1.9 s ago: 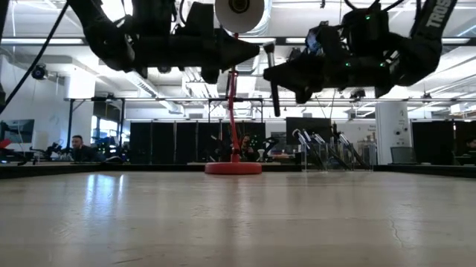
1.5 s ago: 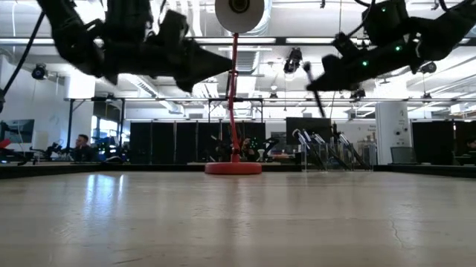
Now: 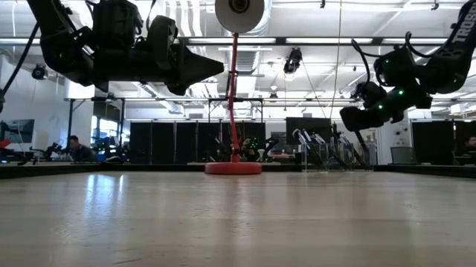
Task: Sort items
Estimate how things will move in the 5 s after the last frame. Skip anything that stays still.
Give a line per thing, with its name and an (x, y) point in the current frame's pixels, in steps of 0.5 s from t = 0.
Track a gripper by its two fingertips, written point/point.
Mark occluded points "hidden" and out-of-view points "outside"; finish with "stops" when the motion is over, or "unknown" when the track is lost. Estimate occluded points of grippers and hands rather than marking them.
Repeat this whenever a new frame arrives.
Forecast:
black makeup brush with silver ferrule: (357, 132) (356, 150) stops
robot's left gripper: (222, 69)/(222, 67) (222, 69)/(222, 67) (222, 69)/(222, 67) (221, 75)/(221, 73) (217, 87)/(217, 87) (211, 92)/(211, 92) (198, 86)/(198, 86) (172, 77)/(172, 77) (162, 82)/(162, 82) (150, 81)/(150, 81) (141, 74)/(141, 74)
robot's right gripper: (349, 129)/(351, 128) (349, 134)/(351, 134) (349, 130)/(349, 130) (339, 109)/(339, 109) (340, 81)/(340, 81) (340, 75)/(340, 75) (343, 65)/(343, 65) (345, 70)/(345, 70) (346, 71)/(346, 71) (348, 61)/(348, 61) (360, 51)/(360, 51)

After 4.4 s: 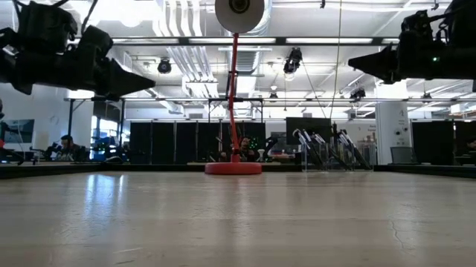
robot's left gripper: (153, 81)/(153, 81) (142, 76)/(142, 76) (136, 71)/(136, 71) (133, 70)/(133, 70) (127, 74)/(127, 74) (127, 79)/(127, 79) stops
robot's right gripper: (347, 63)/(347, 63) (357, 51)/(357, 51) (365, 51)/(365, 51) (365, 55)/(365, 55) (364, 57)/(364, 57) (364, 59)/(364, 59) (359, 75)/(359, 75) (360, 65)/(360, 65) (365, 63)/(365, 63) (362, 84)/(362, 84) (362, 84)/(362, 84)

